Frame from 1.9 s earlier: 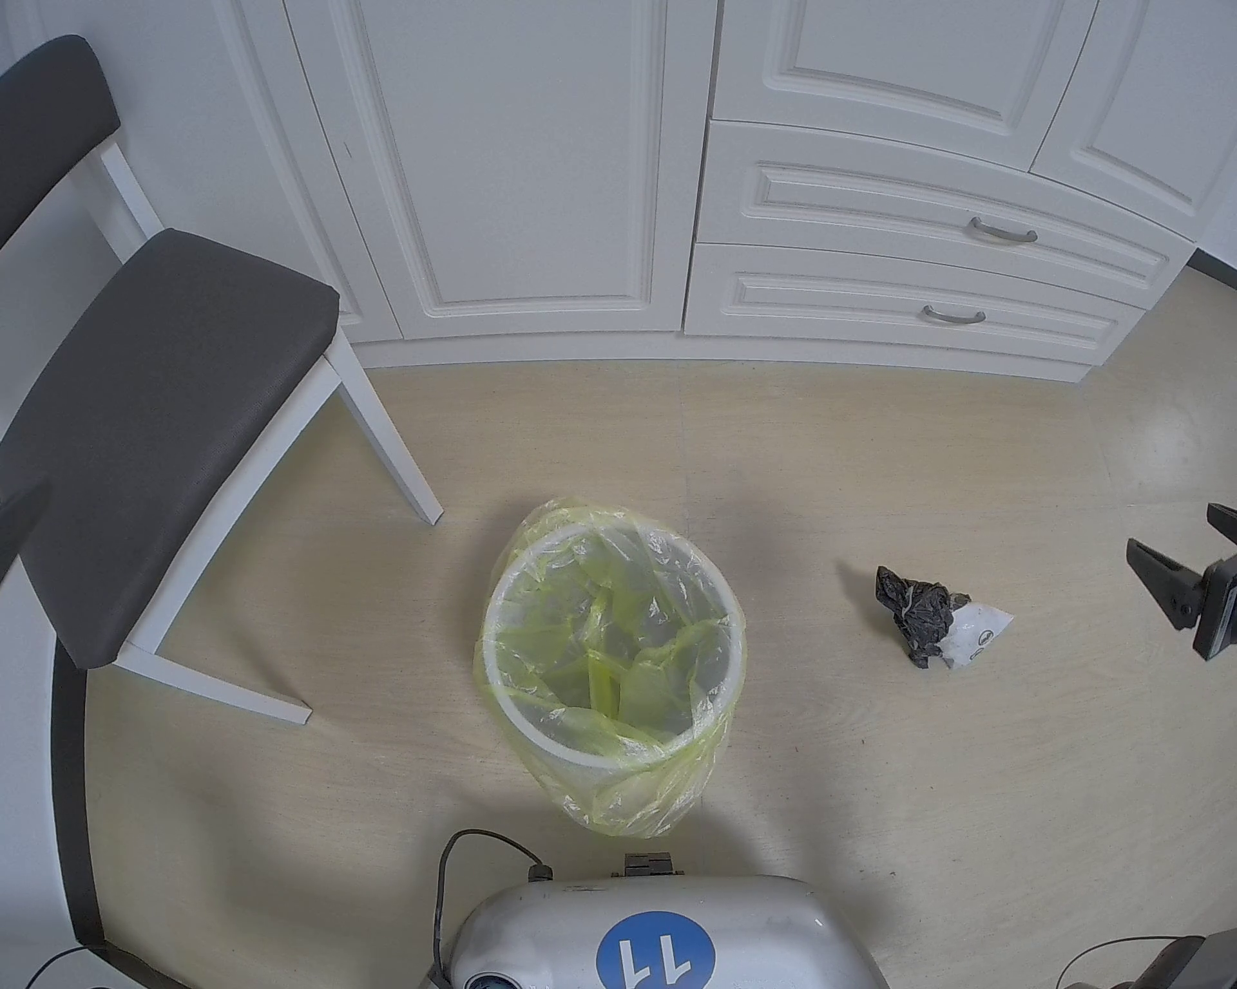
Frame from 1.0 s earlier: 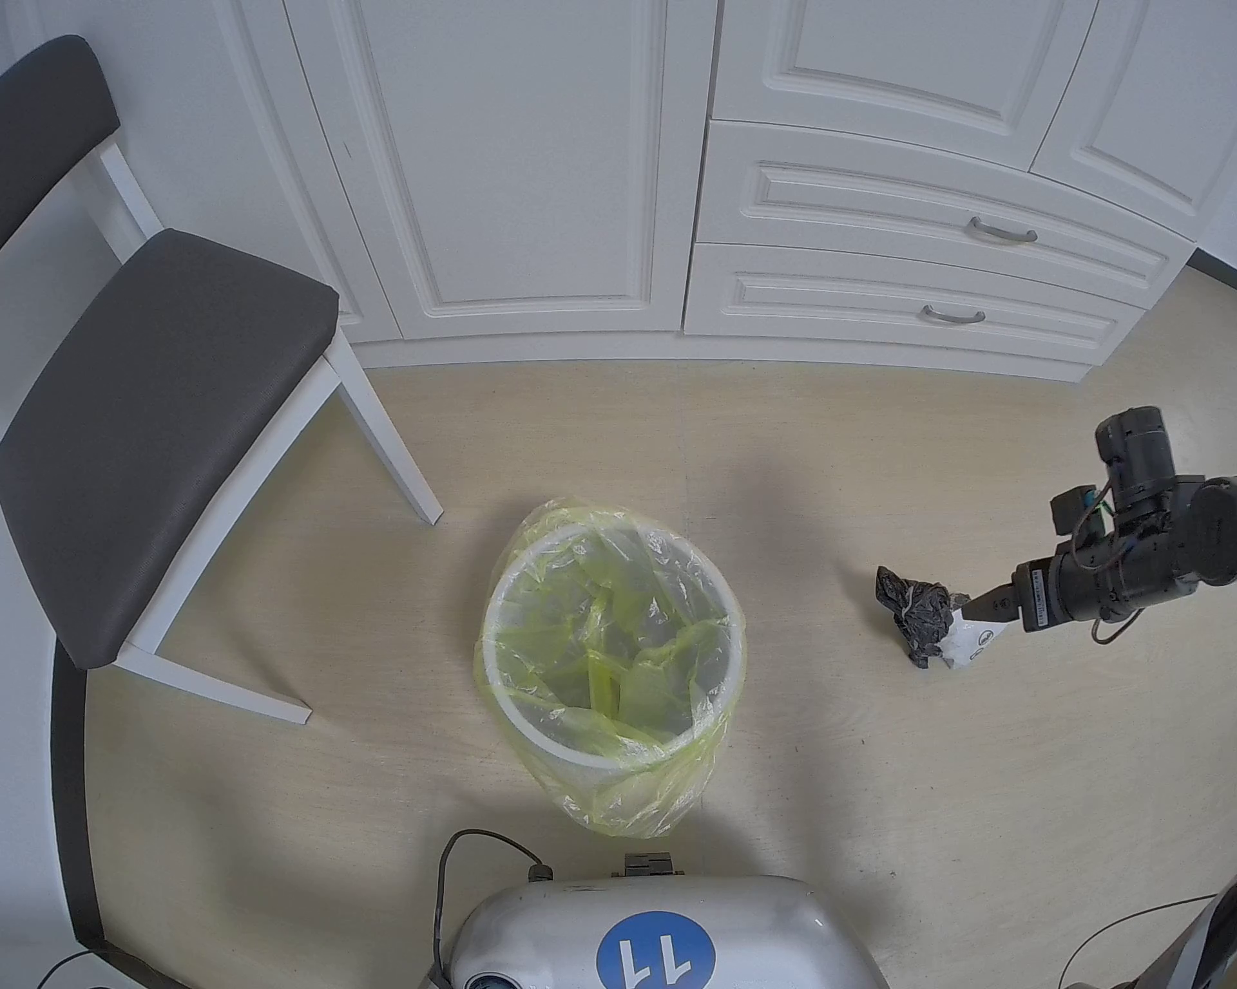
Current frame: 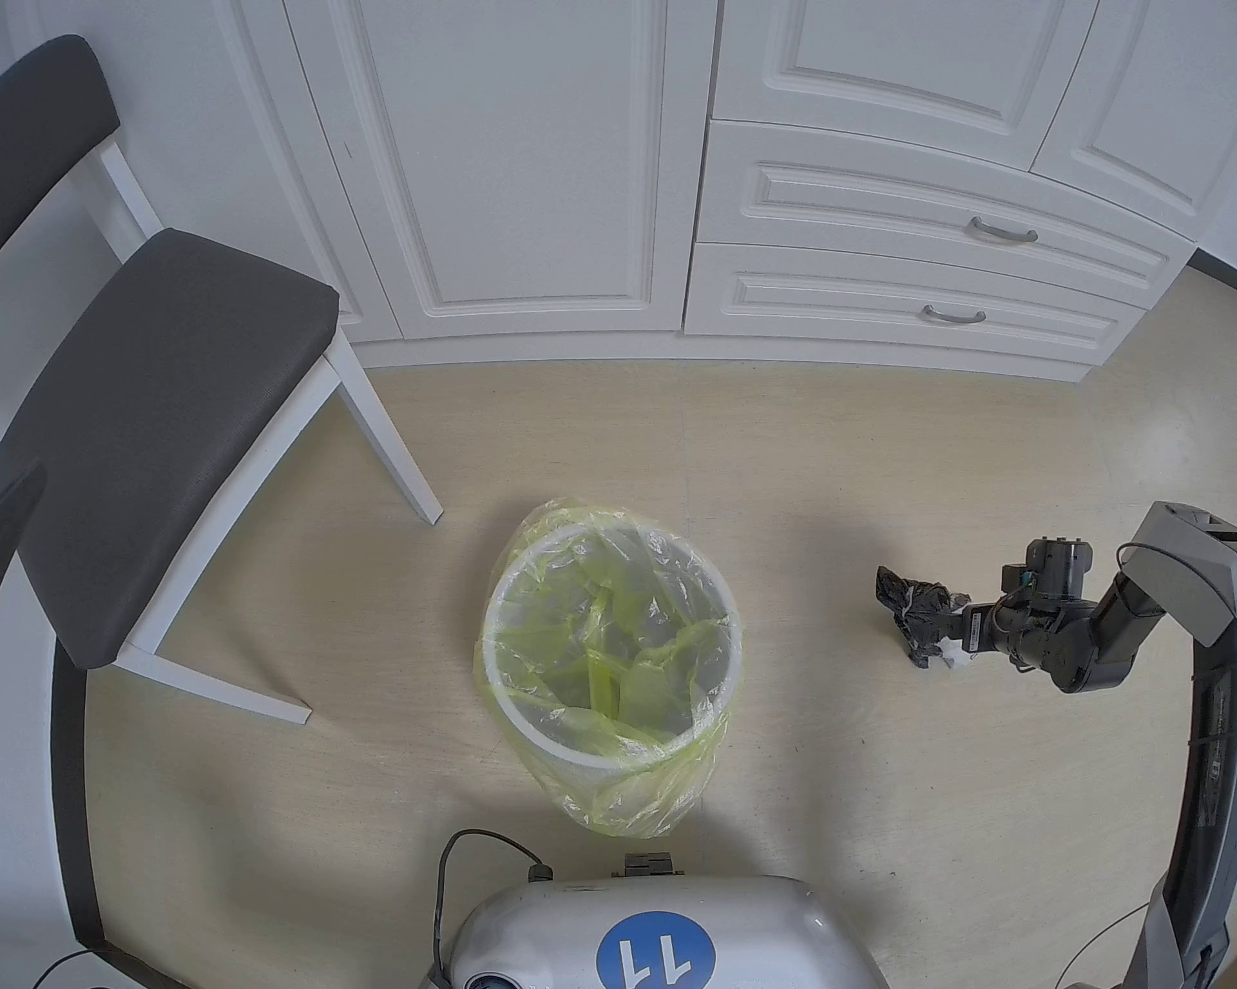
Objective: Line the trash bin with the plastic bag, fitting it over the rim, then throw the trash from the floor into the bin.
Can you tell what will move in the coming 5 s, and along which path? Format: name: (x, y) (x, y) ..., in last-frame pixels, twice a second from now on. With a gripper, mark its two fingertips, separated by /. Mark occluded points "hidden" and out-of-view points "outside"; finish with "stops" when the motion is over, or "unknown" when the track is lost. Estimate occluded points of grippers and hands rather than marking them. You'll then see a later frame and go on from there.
crumpled black and white plastic bag: (939, 618) (938, 618) (933, 604) (931, 589) (935, 583) (936, 586) (940, 560) (951, 520) (937, 510) (940, 451) (767, 431)
robot's left gripper: outside/(37, 473) outside/(43, 480) outside/(37, 474) outside/(35, 469) outside/(34, 470) outside/(34, 469) outside/(39, 477) outside/(45, 486) outside/(47, 485) outside/(71, 518) (42, 575)/(142, 643)
robot's right gripper: (942, 621)/(1005, 615) (927, 646)/(987, 643) (918, 625)/(976, 631) (913, 598)/(969, 608) (908, 599)/(960, 616) (934, 607)/(939, 608) (942, 584)/(948, 586) (952, 545)/(959, 543) (950, 516)/(959, 512) (957, 438)/(965, 431) (794, 392)/(797, 381)

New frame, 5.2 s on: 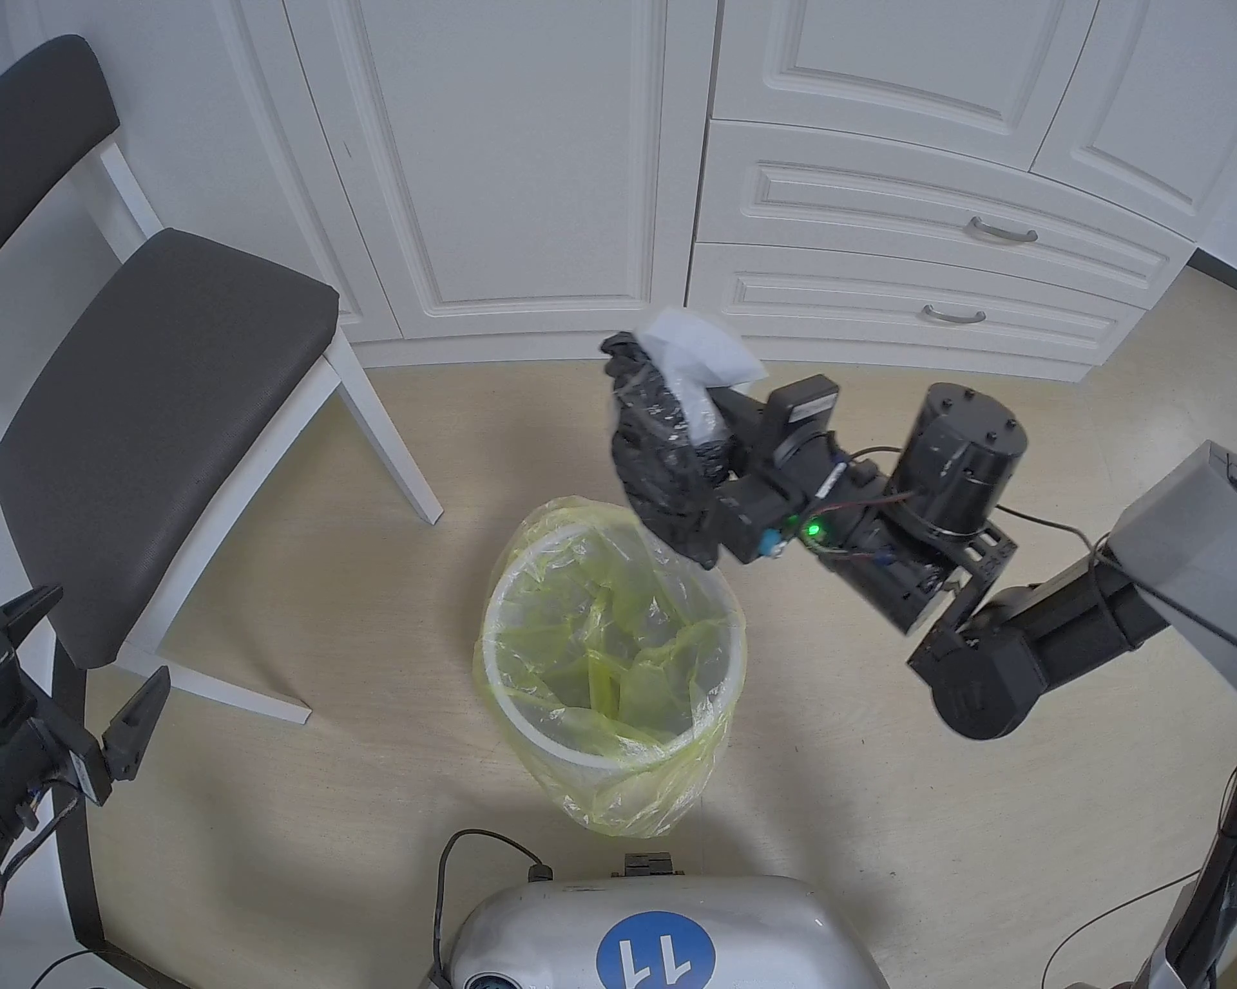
crumpled black and white plastic bag: (680, 429) (563, 524) (576, 618) (595, 662) (573, 669) (576, 610) (572, 607) (555, 616) (584, 597) (597, 610) (603, 630)
robot's right gripper: (686, 405)/(689, 393) (556, 506)/(556, 495) (612, 604)/(611, 595) (613, 670)/(612, 662) (591, 678)/(590, 669) (596, 600)/(595, 592) (585, 613)/(583, 605) (577, 625)/(575, 617) (600, 607)/(599, 600) (614, 621)/(613, 614) (620, 637)/(609, 596)

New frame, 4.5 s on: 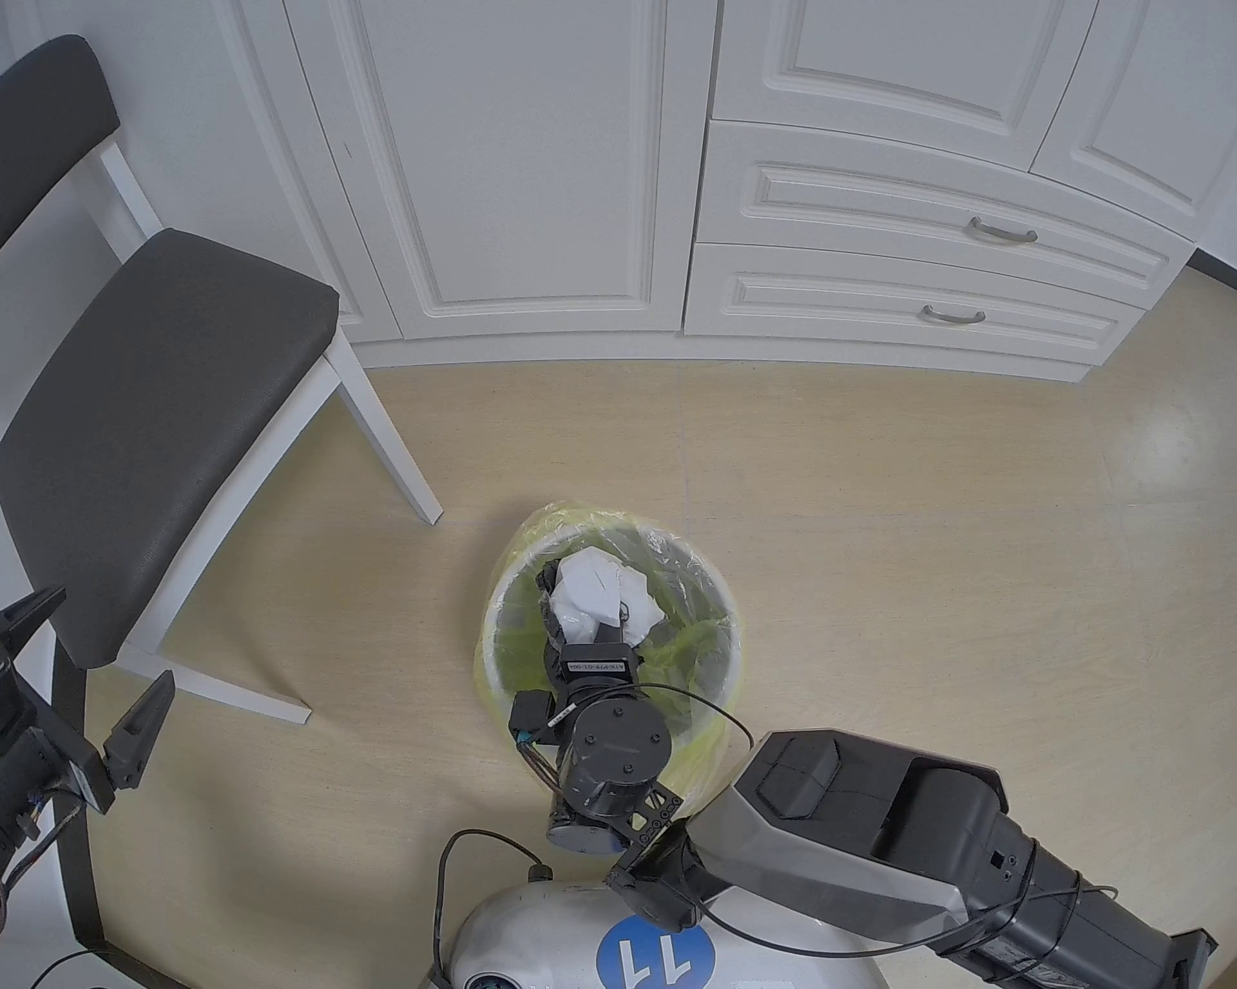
crumpled black and white plastic bag: (597, 610) (603, 630) (607, 645) stops
robot's left gripper: (63, 594)/(167, 678) (62, 595)/(166, 679) (61, 592)/(165, 677) (64, 598)/(168, 684) (64, 598)/(168, 686) (51, 589)/(156, 677) (49, 587)/(155, 677) (50, 587)/(155, 677) (48, 585)/(153, 676) (44, 583)/(150, 674) (44, 603)/(149, 696)
robot's right gripper: (614, 621)/(613, 614) (620, 637)/(609, 596) (622, 641)/(603, 568) (636, 557)/(636, 470) (696, 501)/(738, 406) (809, 464)/(902, 389) (931, 361)/(1053, 310) (924, 183)/(1064, 200) (922, 117)/(1040, 164) (823, 206)/(936, 215) (927, 431)/(1023, 427)

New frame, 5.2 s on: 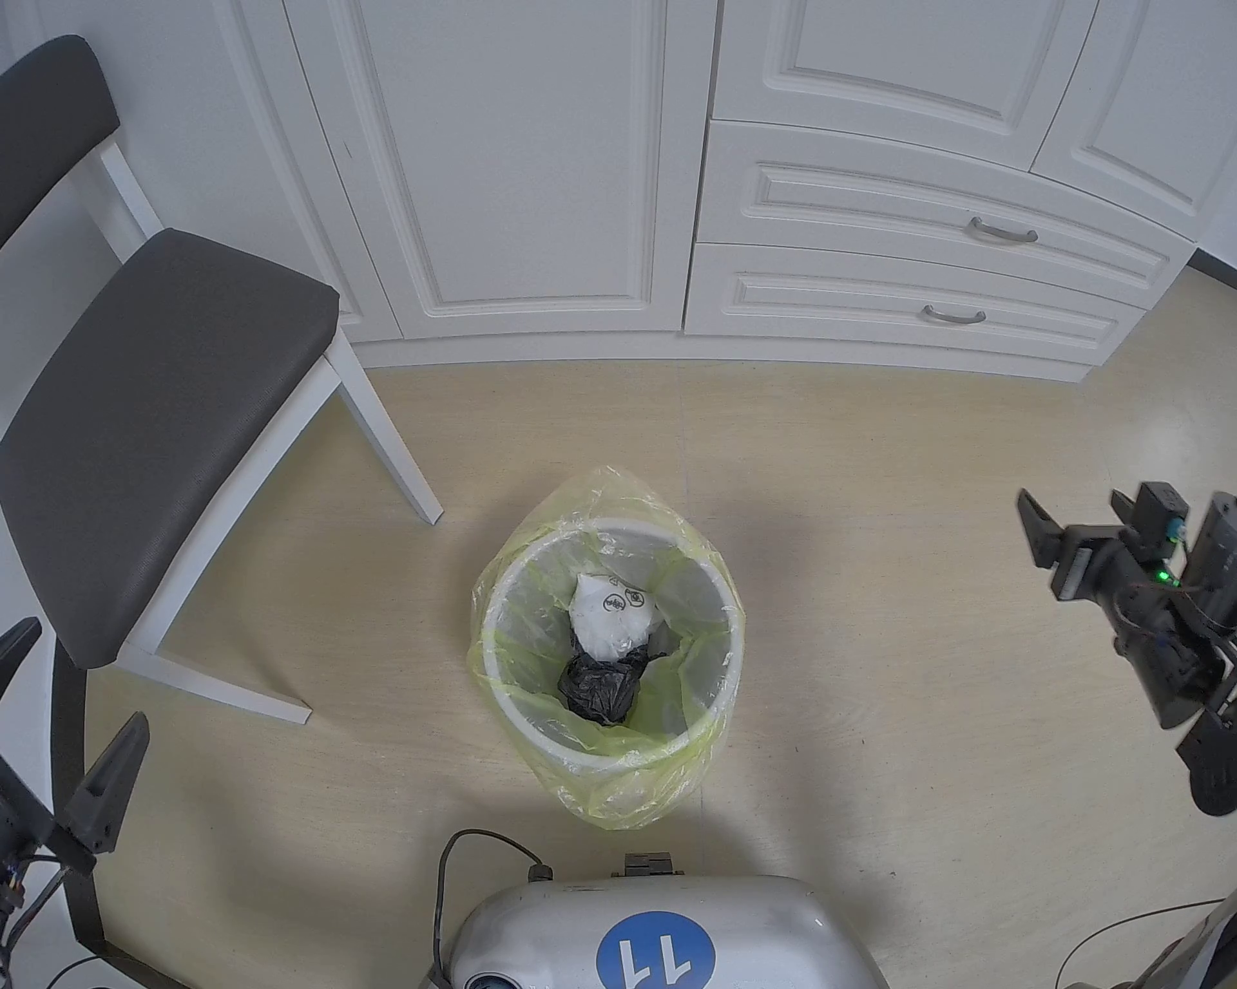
robot's left gripper: (38, 629)/(139, 720) outside/(45, 686) outside outside outside/(5, 799) (7, 779)/(107, 868) (66, 825)/(164, 896) (43, 827)/(131, 867) (44, 828)/(130, 866) (48, 825)/(142, 875) (55, 828)/(148, 880)
robot's right gripper: (1026, 500)/(1113, 501) (1201, 519)/outside outside outside outside outside outside (1217, 785)/outside (1176, 816)/outside (1152, 841)/(1221, 793) (1149, 844)/(1216, 799)

